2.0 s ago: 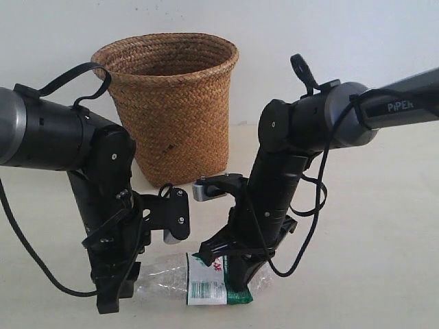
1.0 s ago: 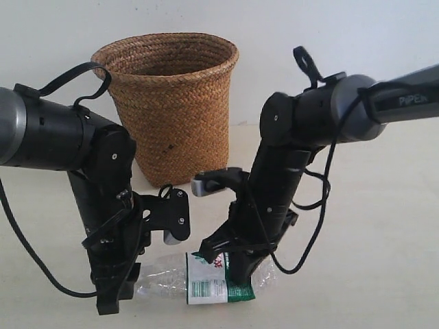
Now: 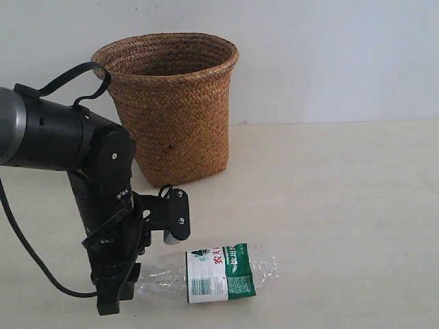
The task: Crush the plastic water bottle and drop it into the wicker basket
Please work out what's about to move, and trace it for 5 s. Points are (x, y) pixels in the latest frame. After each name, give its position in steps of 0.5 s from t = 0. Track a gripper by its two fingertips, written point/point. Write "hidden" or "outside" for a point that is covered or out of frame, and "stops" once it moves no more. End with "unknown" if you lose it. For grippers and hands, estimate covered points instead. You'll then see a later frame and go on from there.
clear plastic water bottle: (205, 275) (206, 265) (203, 214) (175, 160) (150, 120) hidden (154, 67) hidden hidden hidden hidden
robot's left gripper: (129, 274)/(126, 298) (128, 270)/(125, 294) (133, 207)/(131, 232) (96, 145)/(95, 169) (62, 119)/(63, 143) outside outside (68, 19)/(71, 22) (37, 15)/(40, 17) outside outside

